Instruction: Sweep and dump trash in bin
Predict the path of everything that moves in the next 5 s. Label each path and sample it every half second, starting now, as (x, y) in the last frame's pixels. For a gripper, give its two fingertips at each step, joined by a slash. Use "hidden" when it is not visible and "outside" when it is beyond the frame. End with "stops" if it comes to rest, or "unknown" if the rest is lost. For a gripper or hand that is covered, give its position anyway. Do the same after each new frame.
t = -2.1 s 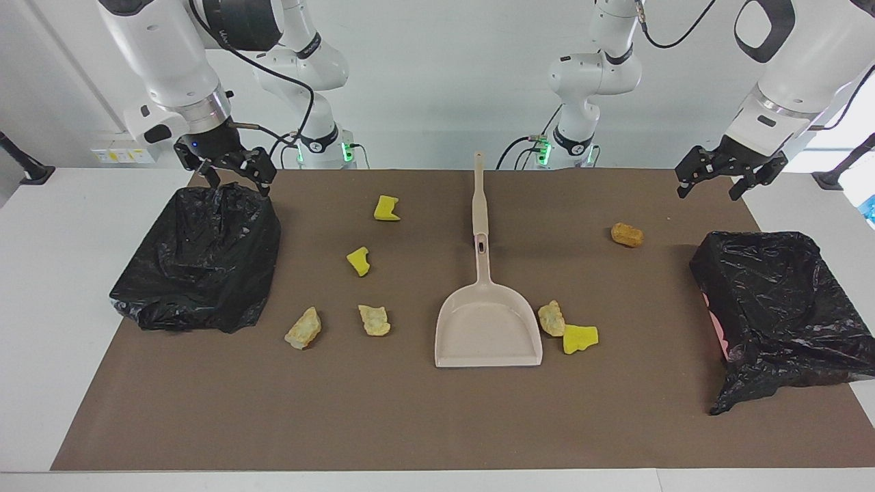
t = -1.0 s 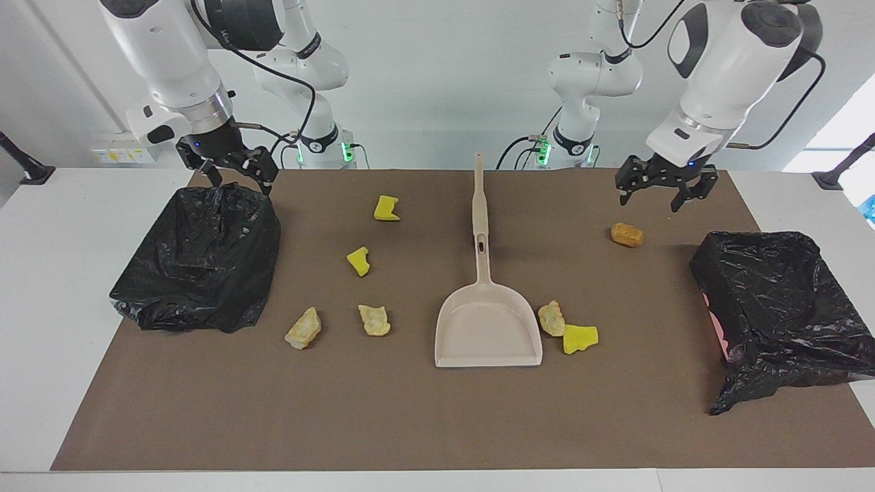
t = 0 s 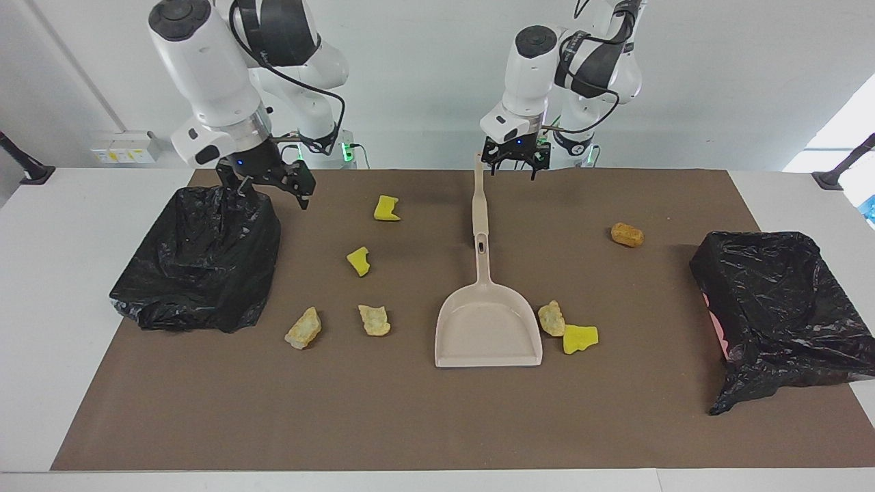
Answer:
beige dustpan: (487, 317) (487, 317) (487, 317) (487, 317) (487, 317) (487, 317) (487, 317) (495, 318) (479, 324) (476, 320) (449, 287)
beige hand brush: (480, 204) (480, 204) (480, 204) hidden hidden hidden hidden hidden (552, 238) (564, 237) (632, 219)
robot's left gripper: (496, 175)/(533, 179) (469, 179)/(501, 183) (465, 181)/(494, 184) (473, 185)/(486, 186) (479, 184)/(487, 184) (488, 191)/(497, 191) (491, 192)/(500, 192) (506, 195)/(515, 195) (545, 208)/(555, 208) (581, 210)/(591, 209) (605, 190)/(613, 185)
robot's right gripper: (256, 202)/(302, 206) (345, 248)/(389, 250) (415, 266)/(458, 267) (451, 268)/(491, 267) (468, 277)/(506, 274) (474, 277)/(510, 273) (473, 269)/(502, 266) (476, 271)/(489, 269) (450, 274)/(463, 270) (422, 266)/(430, 257) (401, 276)/(404, 265)

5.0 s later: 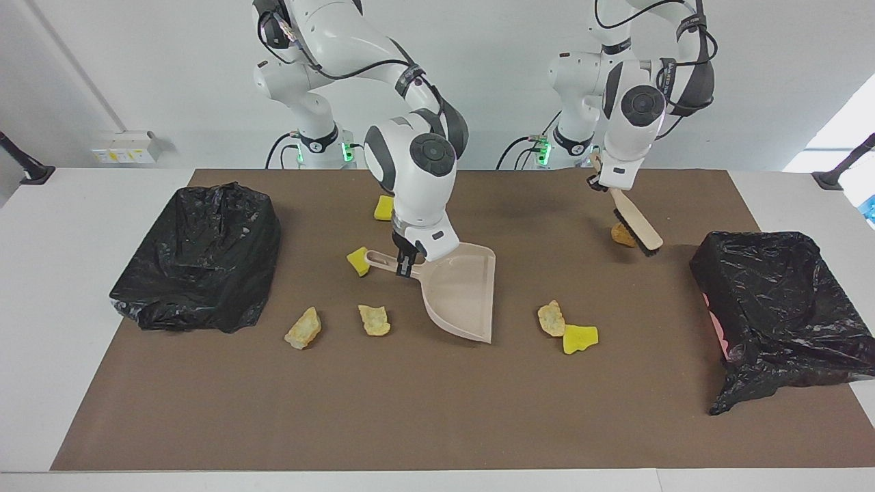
beige dustpan: (450, 287) (442, 291) (442, 299) (451, 301) (461, 299) (469, 298) stops
beige hand brush: (632, 220) (638, 213) (631, 235) (623, 257) (636, 261) (606, 288) (608, 292) (542, 281) (508, 268) (582, 300) (532, 290)
brown bread roll: (626, 235) (628, 231) (615, 254) (582, 275) (571, 282) (567, 284) (565, 283) (533, 271) (513, 259) stops
pale bread chunk: (551, 318) (551, 318) (551, 318) (551, 318) (551, 318) (551, 318) (549, 319) (518, 322) (479, 313) stops
large yellow sponge piece: (580, 338) (580, 338) (580, 338) (580, 338) (580, 338) (580, 338) (577, 338) (544, 343) (536, 339) (536, 339) (504, 325)
robot's left gripper: (604, 191)/(612, 187) (610, 185)/(618, 180) (601, 213)/(608, 209) (598, 229)/(607, 225) (611, 240)/(620, 239) (597, 256)/(607, 256) (584, 257)/(594, 259) (519, 240)/(528, 242) (517, 235)/(527, 236) (587, 265)/(597, 266) (533, 258)/(543, 261)
robot's right gripper: (402, 275)/(405, 264) (395, 281)/(396, 270) (397, 293)/(398, 281) (407, 295)/(408, 283) (419, 294)/(419, 282) stops

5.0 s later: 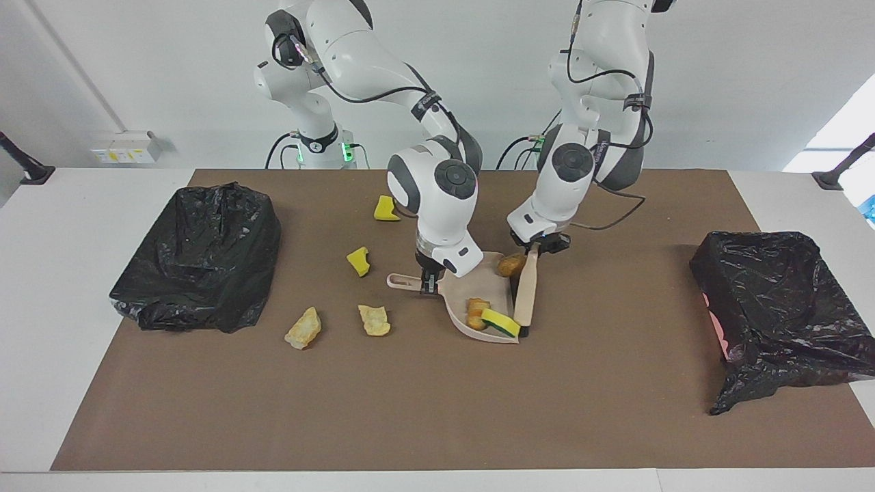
beige dustpan: (470, 297) (470, 297) (470, 297) (470, 297) (470, 297) (468, 299) (420, 294) (329, 278) (263, 246) (223, 228) (187, 219)
beige hand brush: (525, 288) (518, 269) (559, 264) (527, 251) (496, 251) (512, 252) (512, 242) (488, 221) stops
brown bread roll: (511, 264) (511, 264) (511, 264) (494, 269) (473, 276) (472, 279) (427, 272) (342, 255) (278, 224) (237, 206) (210, 202)
pale bread chunk: (479, 313) (479, 313) (479, 313) (479, 313) (479, 313) (476, 317) (427, 312) (335, 298) (265, 267) (220, 247) (189, 239)
large yellow sponge piece: (500, 324) (502, 327) (502, 327) (502, 327) (502, 327) (500, 330) (448, 328) (352, 317) (278, 286) (230, 265) (200, 256)
robot's left gripper: (529, 255)/(539, 257) (515, 235)/(525, 237) (534, 239)/(543, 235) (494, 224)/(502, 222) (483, 225)/(492, 224) (512, 222)/(521, 222) (480, 197)/(488, 196) (468, 192)/(477, 191) (478, 204)/(501, 199) (524, 211)/(559, 208) (599, 202)/(639, 210)
robot's right gripper: (424, 293)/(425, 282) (425, 294)/(425, 282) (425, 294)/(425, 282) (425, 294)/(425, 282) (425, 294)/(425, 282) (419, 298)/(420, 286) (376, 298)/(379, 286) (275, 272)/(280, 259) (181, 224)/(189, 212) (119, 201)/(128, 190) (113, 193)/(120, 183)

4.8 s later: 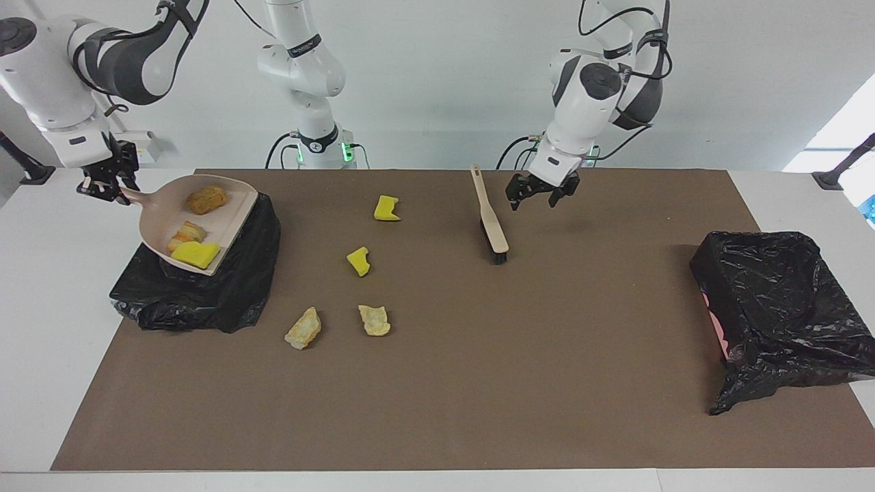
beige dustpan: (191, 220) (180, 216) (175, 209) (161, 197) (154, 193) (157, 200) (187, 225) (257, 271) (336, 314) (402, 333) (465, 351)
brown bread roll: (206, 200) (216, 207) (231, 218) (238, 223) (238, 223) (238, 223) hidden hidden (238, 223) stops
pale bread chunk: (186, 238) (194, 242) (207, 242) (207, 246) (204, 249) (204, 249) hidden hidden (204, 249) stops
large yellow sponge piece: (195, 254) (209, 260) (214, 262) (215, 264) (215, 267) (215, 267) hidden hidden (215, 267) stops
robot's left gripper: (570, 209)/(608, 214) (623, 185)/(666, 192) (632, 184)/(675, 191) stops
robot's right gripper: (114, 197)/(121, 187) (116, 191)/(124, 180) (117, 171)/(125, 160) (95, 153)/(105, 143) (95, 153)/(105, 143) (89, 158)/(101, 148) (121, 176)/(135, 167) (215, 212)/(231, 206) (301, 265)/(317, 261) (394, 288)/(409, 287) (459, 295)/(473, 296)

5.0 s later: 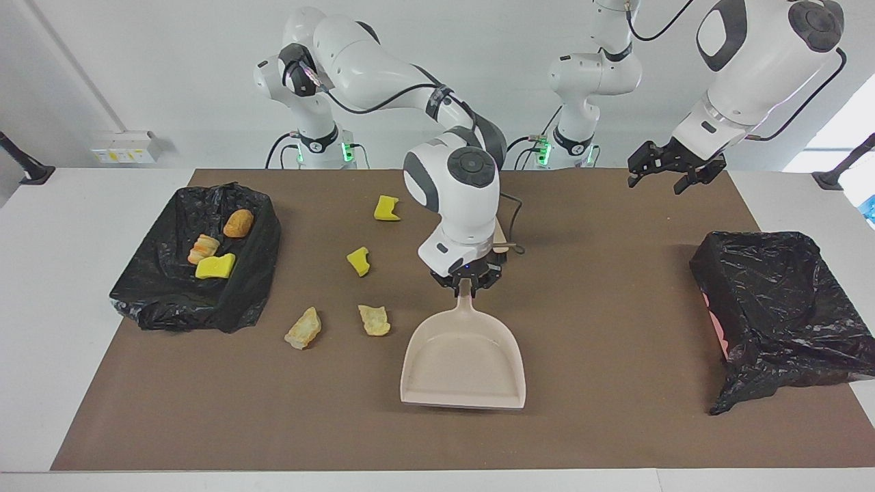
beige dustpan: (463, 351) (491, 344) (505, 339) stops
robot's left gripper: (632, 184)/(675, 191) (632, 184)/(675, 191) (632, 184)/(675, 191) (632, 185)/(675, 191) (602, 210)/(645, 217) (587, 239)/(627, 245) (573, 269)/(612, 275) (557, 280)/(597, 285) (527, 281)/(566, 285) (490, 283)/(528, 288) (485, 280)/(520, 285)
robot's right gripper: (456, 294)/(470, 295) (484, 290)/(497, 290) (492, 287)/(505, 287) (492, 287)/(506, 287) (496, 282)/(513, 282) (490, 247)/(511, 246) (475, 194)/(494, 192) (473, 183)/(491, 180) (473, 189)/(490, 185) stops

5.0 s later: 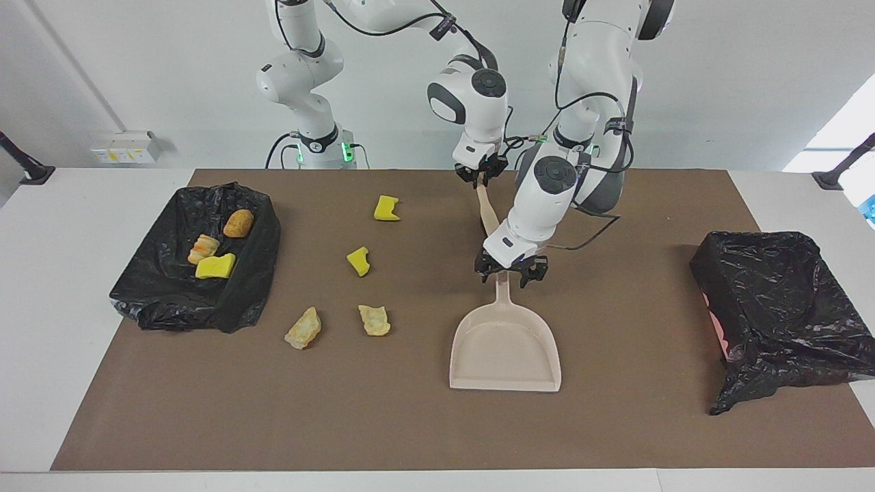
beige dustpan: (505, 339) (507, 341) (521, 346) (547, 343) (559, 339) (564, 309) (541, 294) (520, 281) (509, 275) (501, 272) (495, 270)
beige hand brush: (491, 223) (461, 206) (423, 201) (374, 204) (346, 223) (363, 242) (404, 239) (423, 229) (397, 211) (389, 194) (404, 212)
small yellow sponge piece: (358, 261) (358, 261) (358, 261) (358, 261) (358, 261) (374, 268) (411, 274) (436, 279) stops
L-shaped yellow sponge piece: (387, 208) (387, 208) (387, 208) (387, 208) (387, 208) (387, 208) (387, 208) (387, 208) (387, 208) (388, 210) (415, 230)
robot's left gripper: (485, 281)/(520, 285) (497, 282)/(509, 283) (515, 285)/(528, 287) (558, 279)/(571, 284) (592, 282)/(603, 290) (620, 280)/(626, 292) (589, 270)/(593, 281) (568, 255)/(573, 265) (557, 247)/(561, 256) (551, 246)/(555, 256) (547, 247)/(551, 257)
robot's right gripper: (476, 187)/(485, 186) (455, 168)/(465, 168) (422, 162)/(432, 163) (392, 167)/(400, 171) (367, 185)/(375, 189) (377, 205)/(386, 208) (424, 209)/(434, 211) (425, 179)/(435, 182) (399, 159)/(406, 165) (408, 149)/(415, 155) (422, 175)/(430, 179)

